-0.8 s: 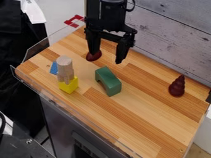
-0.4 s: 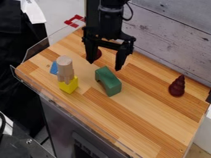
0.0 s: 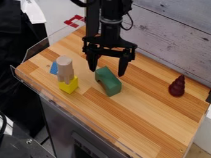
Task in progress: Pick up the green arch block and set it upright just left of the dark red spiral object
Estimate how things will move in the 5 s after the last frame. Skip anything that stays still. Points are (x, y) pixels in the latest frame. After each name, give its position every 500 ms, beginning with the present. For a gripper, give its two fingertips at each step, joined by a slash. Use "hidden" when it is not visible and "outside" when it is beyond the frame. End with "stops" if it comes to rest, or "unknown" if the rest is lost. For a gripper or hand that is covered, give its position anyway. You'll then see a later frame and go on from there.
green arch block: (108, 81) (108, 81) (108, 81) (109, 81) (110, 79) (121, 68) (134, 71) (139, 78) (136, 85) (136, 87) (136, 87)
black robot gripper: (93, 71)/(120, 76) (95, 80)/(122, 77) (97, 82)/(122, 76) (101, 85)/(118, 79) (103, 83)/(118, 78) (115, 71)/(129, 65) (130, 75)/(142, 67) (136, 83)/(147, 74) (135, 92)/(143, 81) (135, 93)/(147, 80) (134, 82)/(151, 70)

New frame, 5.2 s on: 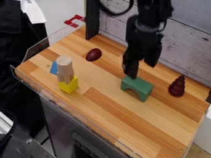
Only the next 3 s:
black robot gripper: (133, 78)/(152, 66) (111, 66)/(136, 60) (91, 60)/(118, 64) (93, 56)/(116, 65) (98, 55)/(121, 64) (102, 54)/(125, 63) (105, 53)/(128, 63)

